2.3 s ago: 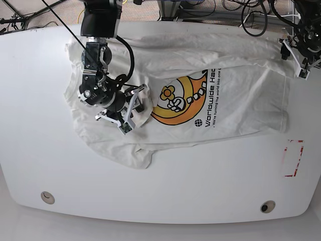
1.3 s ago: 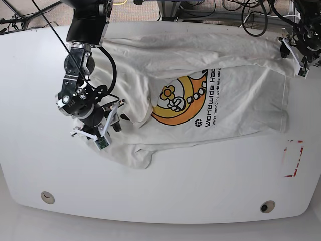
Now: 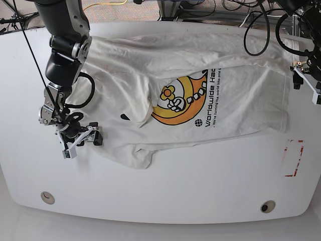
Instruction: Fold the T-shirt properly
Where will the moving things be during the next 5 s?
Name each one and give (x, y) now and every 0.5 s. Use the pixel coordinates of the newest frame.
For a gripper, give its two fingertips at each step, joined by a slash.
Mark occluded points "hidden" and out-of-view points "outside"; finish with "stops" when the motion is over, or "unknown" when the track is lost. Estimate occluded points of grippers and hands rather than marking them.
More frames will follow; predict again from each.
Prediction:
white printed T-shirt: (175, 92) (175, 92) (175, 92) (175, 92) (175, 92) (175, 92) (175, 92) (175, 92) (176, 92) (177, 90) (178, 81)
robot's left gripper: (315, 95)/(297, 91) (319, 100)/(301, 97) (318, 118)/(300, 117) (303, 130)/(281, 136) (290, 128)/(269, 136) (287, 133)/(268, 139) (277, 134)/(275, 134) (274, 136)/(272, 136) (279, 140)/(277, 140) (279, 136)/(277, 135) (288, 128)/(286, 128)
robot's right gripper: (99, 145)/(84, 144) (101, 145)/(88, 144) (96, 143)/(95, 143) (95, 142)/(95, 142) (95, 142)/(95, 142) (95, 142)/(95, 142) (93, 140)/(92, 140) (93, 146)/(92, 146) (88, 147)/(87, 147) (80, 141)/(79, 141) (70, 118)/(69, 118)

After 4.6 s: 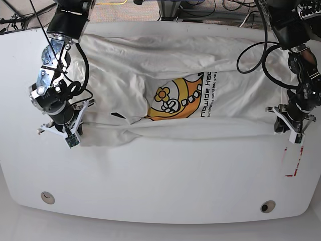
white printed T-shirt: (177, 89) (179, 79) (180, 74) (182, 66) (182, 59) stops
robot's left gripper: (280, 134)/(278, 134) (288, 126)/(286, 126) (291, 114)/(289, 114) (293, 97)/(292, 97) (292, 84)/(290, 83) (301, 83)/(287, 77) (308, 104)/(288, 95) (307, 97)/(288, 92) (298, 95)/(279, 92) (287, 96)/(279, 94) (287, 98)/(283, 97)
robot's right gripper: (79, 136)/(78, 136) (67, 115)/(66, 115) (65, 92)/(65, 92) (67, 74)/(67, 74) (71, 63)/(71, 63) (80, 60)/(60, 64) (80, 76)/(61, 78) (94, 65)/(74, 69) stops

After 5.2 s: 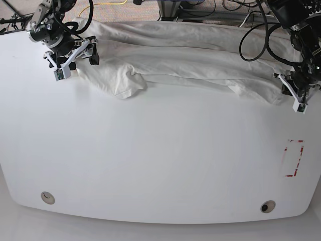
robot's left gripper: (288, 97)/(284, 96) (300, 98)/(285, 95) (292, 97)/(277, 93) (288, 98)/(273, 94) (290, 99)/(275, 94) (293, 103)/(277, 98) (284, 101)/(269, 96) (285, 99)/(270, 94) (284, 96)/(269, 91) (283, 94)/(269, 89) (278, 92)/(275, 91)

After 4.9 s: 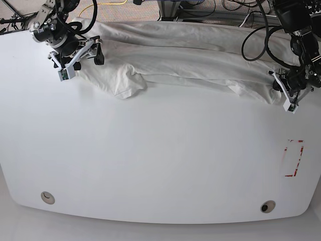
robot's left gripper: (278, 92)/(275, 91) (280, 95)/(277, 94) (280, 93)/(277, 91) (292, 98)/(280, 94) (289, 93)/(276, 89) (280, 93)/(267, 89) (275, 90)/(273, 89) (284, 86)/(281, 86) (289, 86)/(287, 85) (300, 85)/(292, 83) (299, 87)/(284, 84)

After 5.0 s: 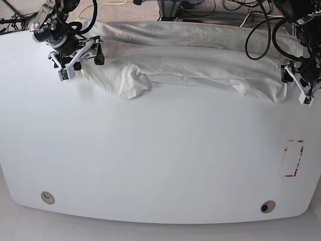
robot's left gripper: (299, 87)/(284, 84) (288, 86)/(273, 81) (286, 84)/(271, 79) (279, 81)/(279, 81) (282, 80)/(282, 80) (284, 86)/(284, 85) (288, 92)/(288, 92) (294, 86)/(294, 86) (300, 70)/(300, 70) (299, 57)/(299, 57) (304, 47)/(303, 47)

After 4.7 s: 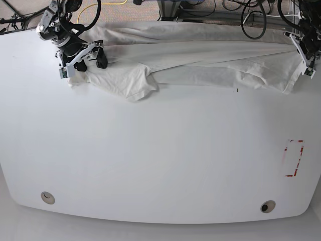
white printed T-shirt: (185, 57) (184, 57) (184, 57) (183, 57) (183, 57) (183, 57) (182, 65) (176, 81) (168, 89) stops
robot's left gripper: (301, 54)/(301, 54) (305, 45)/(303, 44) (309, 54)/(293, 47) (308, 75)/(298, 71) (284, 81)/(282, 80) (282, 67)/(282, 67) (281, 72)/(281, 72) (272, 88)/(272, 88) (263, 100)/(263, 100) stops
robot's right gripper: (102, 66)/(85, 67) (102, 66)/(85, 67) (102, 66)/(85, 67) (102, 65)/(83, 67) (101, 67)/(82, 69) (102, 58)/(82, 61) (108, 59)/(90, 61) (98, 80)/(80, 82) (83, 86)/(65, 86) (69, 106)/(48, 109) (98, 124)/(79, 129)

